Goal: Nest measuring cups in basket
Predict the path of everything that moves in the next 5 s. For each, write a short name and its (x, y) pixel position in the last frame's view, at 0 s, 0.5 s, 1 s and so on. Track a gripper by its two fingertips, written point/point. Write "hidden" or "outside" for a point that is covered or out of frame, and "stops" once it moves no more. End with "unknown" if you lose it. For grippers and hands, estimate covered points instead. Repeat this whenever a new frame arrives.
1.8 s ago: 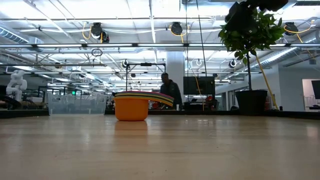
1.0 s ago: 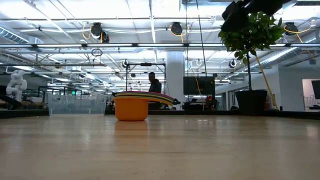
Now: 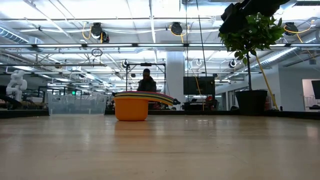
blue measuring cup: hidden hidden hidden hidden (80, 35) (83, 22) (73, 17) (66, 17) (57, 8) (87, 27) (117, 45)
robot's left gripper: outside outside outside (71, 28)/(48, 28) (105, 27)/(95, 30) (111, 5)/(103, 1) (109, 2)/outside (106, 3)/outside (107, 3)/outside outside outside
robot's right gripper: (241, 11)/(220, 30) outside/(196, 4) outside outside outside outside outside outside outside outside (144, 35)/(144, 35)

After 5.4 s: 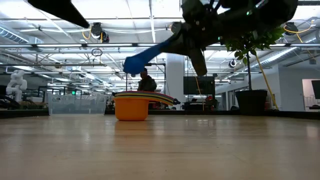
blue measuring cup: (142, 60) (138, 74) (136, 79) (135, 86) (136, 94) stops
robot's left gripper: (89, 26)/(87, 26) (98, 21)/(95, 19) (97, 18)/(94, 16) (99, 16)/(96, 13) (97, 6)/(96, 3) (99, 6)/(100, 5) (103, 26)/(105, 25) stops
robot's right gripper: (160, 49)/(160, 49) (157, 64)/(157, 64) (156, 70)/(156, 70) (157, 78)/(157, 74) (164, 81)/(163, 75) (177, 71)/(177, 68) (172, 79)/(174, 78) (167, 76)/(168, 81) (162, 97)/(163, 101) (165, 102)/(164, 104) (163, 102)/(163, 103)

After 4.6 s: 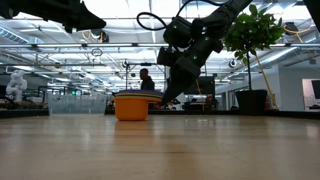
robot's left gripper: (105, 25)/(106, 23) (102, 25)/(104, 23) (95, 26)/(95, 24) (93, 39)/(93, 39) (90, 50)/(90, 50) (84, 49)/(84, 49) (77, 43)/(77, 43) (75, 41)/(75, 41) (71, 48)/(71, 48) (70, 39)/(70, 39) (70, 42)/(70, 42)
robot's right gripper: (165, 103)/(164, 104) (162, 100)/(162, 101) (169, 70)/(168, 73) (204, 54)/(204, 54) (229, 58)/(229, 58) (234, 60)/(234, 60) (238, 53)/(238, 53) (245, 44)/(245, 44) (248, 41)/(248, 41) (250, 45)/(250, 45) (250, 48)/(250, 48)

